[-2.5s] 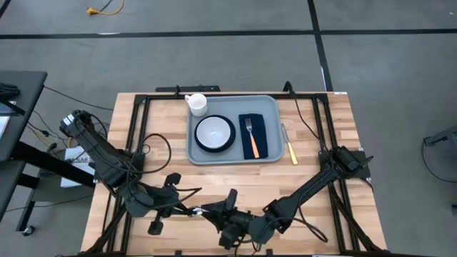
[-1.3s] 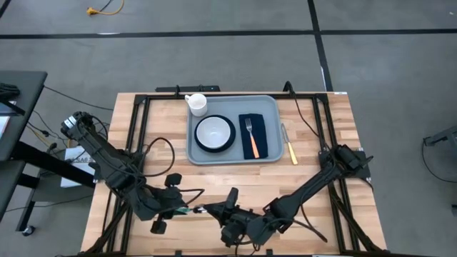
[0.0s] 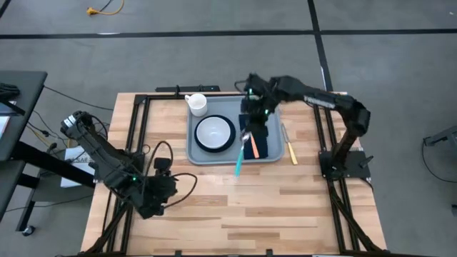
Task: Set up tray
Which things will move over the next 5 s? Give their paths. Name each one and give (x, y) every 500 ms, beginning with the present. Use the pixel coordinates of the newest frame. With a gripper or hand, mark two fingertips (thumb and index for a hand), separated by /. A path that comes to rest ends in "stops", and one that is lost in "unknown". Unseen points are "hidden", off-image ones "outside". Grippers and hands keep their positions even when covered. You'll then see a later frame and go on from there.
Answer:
teal-handled spoon: (241, 153) (249, 146) (255, 141) (252, 140) (247, 140) (243, 142) (242, 142) (242, 136) (247, 136) (251, 139) (252, 141)
human hand: outside outside outside outside outside outside (277, 251)/(287, 246) (277, 245)/(289, 239) (277, 243)/(292, 236) (272, 243)/(288, 234) (265, 246)/(283, 235)
robot's left gripper: (179, 181)/(178, 191) (195, 184)/(191, 193) (206, 172)/(204, 180) (211, 174)/(210, 182) (196, 156)/(195, 165) (190, 155)/(188, 163) stops
robot's right gripper: (246, 132)/(246, 132) (252, 126)/(253, 126) (255, 122)/(255, 122) (253, 120)/(253, 120) (248, 120)/(248, 120) (244, 125)/(244, 125) (247, 122)/(247, 122) (250, 117)/(250, 117) (254, 113)/(254, 113) (254, 122)/(254, 122) (255, 123)/(255, 123)

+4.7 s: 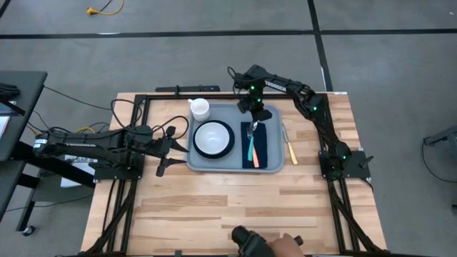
human hand: (269, 244)/(286, 234) (262, 247)/(281, 236) (256, 249)/(279, 239) (257, 250)/(277, 241) (262, 249)/(271, 245) outside outside outside outside outside outside
robot's left gripper: (190, 152)/(188, 161) (190, 152)/(188, 161) (190, 152)/(188, 161) (190, 152)/(188, 161) (190, 151)/(188, 160) (190, 157)/(188, 166) (190, 163)/(187, 171) stops
robot's right gripper: (255, 122)/(255, 122) (254, 123)/(254, 123) (252, 123)/(252, 123) (252, 123)/(251, 122) (254, 116)/(254, 113) (249, 114)/(250, 112) (250, 130)/(252, 128) (258, 123)/(258, 123) (257, 124)/(257, 124) (261, 125)/(261, 125) (260, 129)/(260, 129)

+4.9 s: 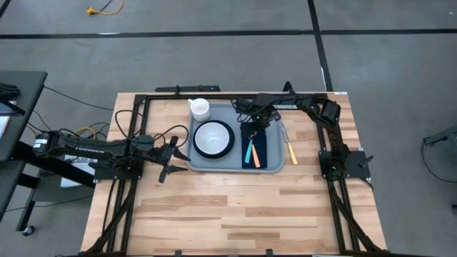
robot's right gripper: (261, 129)/(261, 129) (259, 129)/(259, 129) (255, 122)/(255, 122) (256, 123)/(256, 123) (255, 123)/(255, 123) (255, 124)/(255, 124) (255, 126)/(255, 126) (253, 127)/(253, 127) (245, 128)/(245, 128) (244, 133)/(244, 133) (247, 130)/(247, 130)

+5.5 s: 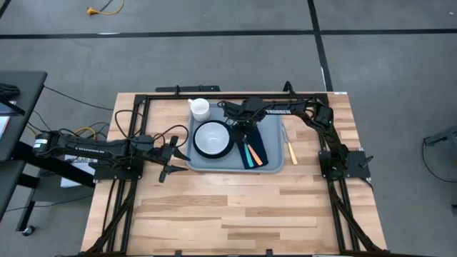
robot's right gripper: (246, 131)/(246, 131) (241, 135)/(241, 135) (246, 129)/(246, 129) (253, 131)/(253, 131) (257, 126)/(257, 126) (260, 123)/(260, 123) (268, 116)/(268, 116) (292, 139)/(292, 139) (289, 151)/(291, 150) (288, 151)/(294, 148) (293, 146)/(293, 146)

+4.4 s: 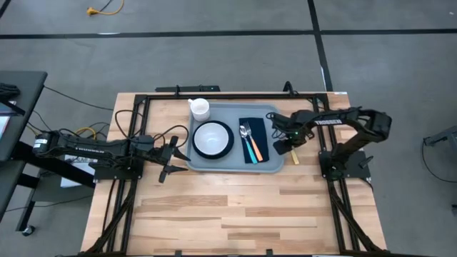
yellow-handled knife: (291, 143) (291, 143) (290, 133) (271, 128) (266, 132) (264, 136) stops
robot's left gripper: (191, 161)/(189, 169) (191, 161)/(189, 169) (191, 161)/(189, 169) (191, 161)/(189, 169) (191, 161)/(189, 169) (191, 161)/(189, 169) (191, 161)/(189, 169) (191, 160)/(189, 169) (179, 156)/(176, 165) (182, 153)/(180, 161) (182, 154)/(180, 161)
robot's right gripper: (288, 150)/(294, 147) (292, 148)/(294, 147) (295, 137)/(296, 137) (271, 134)/(272, 134) (265, 137)/(266, 137) (263, 141)/(265, 141) (262, 143)/(265, 142) (258, 140)/(264, 138) (253, 139)/(257, 134) (257, 147)/(259, 140) (282, 150)/(280, 142)

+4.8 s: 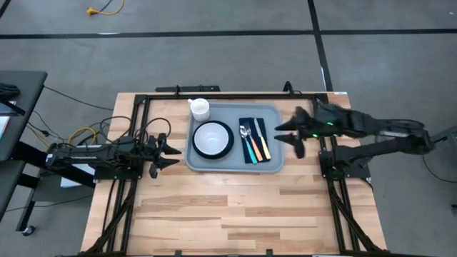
robot's right gripper: (272, 138)/(273, 131) (288, 163)/(284, 155) (286, 155)/(284, 148) stops

